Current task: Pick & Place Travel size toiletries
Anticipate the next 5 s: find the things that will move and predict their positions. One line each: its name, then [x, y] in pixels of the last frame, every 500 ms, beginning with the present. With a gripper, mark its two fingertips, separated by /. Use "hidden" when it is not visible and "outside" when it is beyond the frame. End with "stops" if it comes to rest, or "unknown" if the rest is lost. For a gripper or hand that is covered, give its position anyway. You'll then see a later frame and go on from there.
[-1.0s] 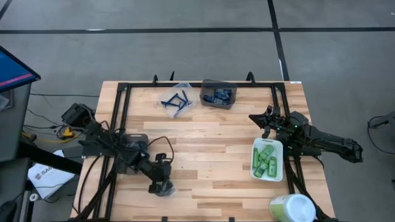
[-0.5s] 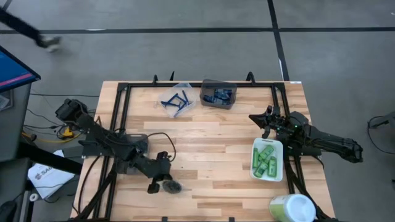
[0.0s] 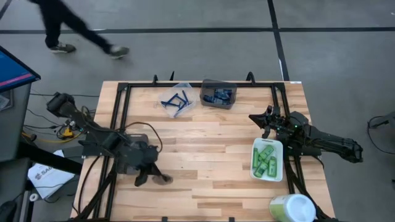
black item in clear plastic bag: [163, 179] [153, 168] [143, 165] [135, 164] [136, 162] stops
robot's left gripper: [161, 174]/[161, 174] [151, 162]/[151, 162] [141, 158]/[141, 158] [134, 155]/[134, 155] [133, 152]/[133, 154] [139, 148]/[139, 151] [125, 119]/[125, 119] [127, 144]/[127, 144] [139, 155]/[139, 155] [143, 159]/[143, 159] [145, 160]/[145, 161]

